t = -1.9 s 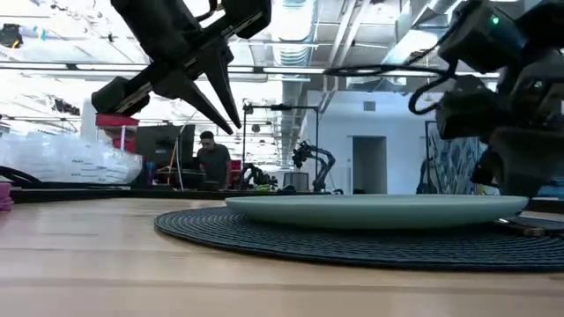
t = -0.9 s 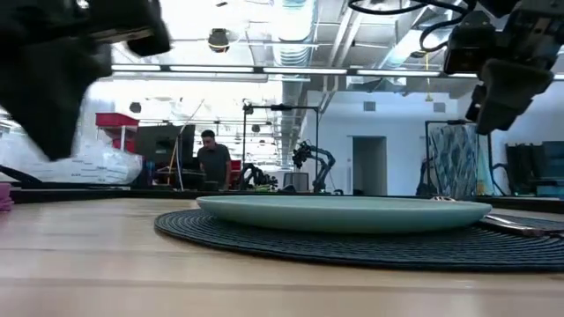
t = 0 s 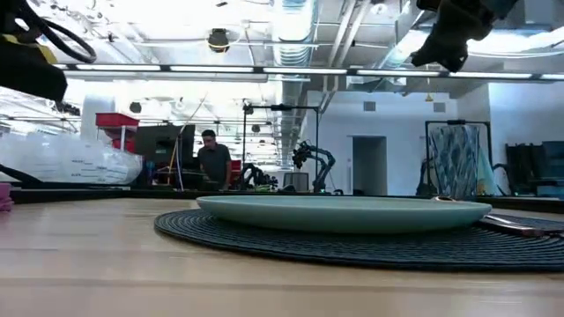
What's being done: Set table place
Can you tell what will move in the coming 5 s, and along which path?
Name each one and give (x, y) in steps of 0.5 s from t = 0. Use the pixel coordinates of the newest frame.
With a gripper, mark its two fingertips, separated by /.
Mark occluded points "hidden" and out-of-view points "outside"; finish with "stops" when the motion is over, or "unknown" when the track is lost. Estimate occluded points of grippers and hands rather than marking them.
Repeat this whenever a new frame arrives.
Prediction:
purple cloth napkin: (4, 197) (4, 197) (9, 198) (16, 200) (22, 203) (29, 205) (37, 206) (61, 211) (83, 213) (88, 215) (88, 215)
left gripper: outside outside (0, 203)/(0, 197) (0, 203)/(2, 197) (0, 203)/(4, 197) (9, 203)/(16, 198) (32, 204)/(44, 199) (95, 204)/(107, 198) (136, 205)/(146, 199) (156, 188)/(166, 183) (195, 146)/(201, 140)
right gripper: (412, 63)/(430, 59) (404, 70)/(416, 66) (401, 76)/(409, 72) (400, 75)/(407, 72) (398, 75)/(406, 72) (397, 75)/(404, 72) (397, 77)/(404, 73) (396, 79)/(403, 76) (396, 79)/(403, 76) (395, 72)/(403, 69) (394, 53)/(403, 51)

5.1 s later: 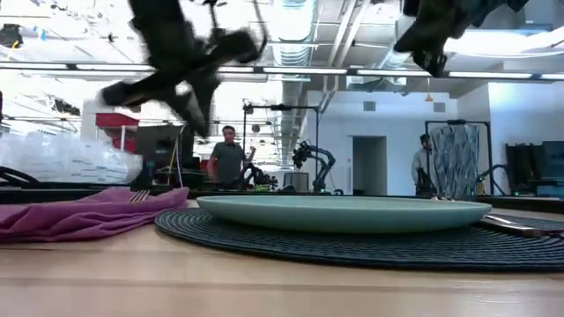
patterned drinking glass: (456, 163) (456, 163) (456, 163) (456, 163) (456, 163) (454, 162) (435, 158) (414, 158) stops
left gripper: (203, 137)/(208, 131) (261, 89)/(267, 85) (263, 96)/(269, 92) (269, 109)/(274, 105) (272, 113)/(277, 109) (267, 115)/(273, 112) (263, 117)/(270, 114) (264, 117)/(270, 113) (260, 97)/(267, 93) (234, 66)/(240, 61) (191, 100)/(197, 93)
right gripper: (394, 49)/(403, 48) (407, 33)/(417, 31) (395, 44)/(407, 41) (421, 107)/(428, 99) (443, 129)/(450, 124) (455, 153)/(462, 149) (431, 158)/(436, 151) (412, 153)/(421, 145) (400, 104)/(426, 96) (399, 44)/(424, 27) (417, 80)/(429, 66)

